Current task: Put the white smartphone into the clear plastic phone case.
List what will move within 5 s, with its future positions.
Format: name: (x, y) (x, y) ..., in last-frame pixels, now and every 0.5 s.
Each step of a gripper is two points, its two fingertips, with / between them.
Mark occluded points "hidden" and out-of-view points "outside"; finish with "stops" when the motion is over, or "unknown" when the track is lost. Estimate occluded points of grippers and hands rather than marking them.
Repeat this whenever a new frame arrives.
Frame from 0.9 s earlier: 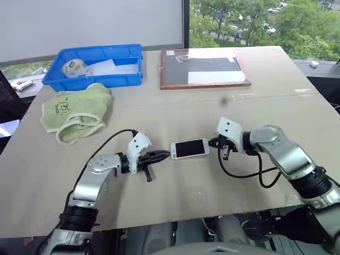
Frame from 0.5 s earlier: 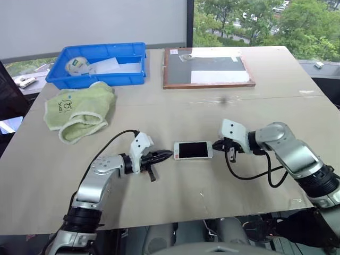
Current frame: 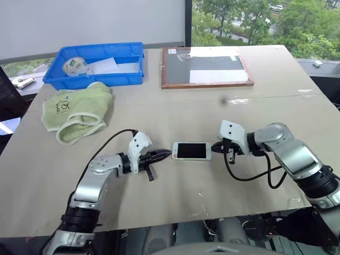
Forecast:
left gripper: (172, 152)/(171, 151) (181, 148)/(180, 146) (186, 147)/(184, 145) (185, 149)/(184, 147) (184, 152)/(182, 150) (183, 154)/(181, 152) (184, 153)/(182, 151) (184, 152)/(183, 150) (184, 138)/(182, 136) (177, 134)/(166, 123) (161, 159)/(150, 142)
right gripper: (211, 149)/(212, 147) (209, 143)/(210, 141) (207, 145)/(208, 142) (204, 149)/(205, 147) (200, 152)/(201, 150) (196, 154)/(197, 152) (199, 155)/(200, 153) (202, 153)/(203, 151) (213, 141)/(215, 139) (231, 146)/(241, 129) (253, 167)/(265, 144)

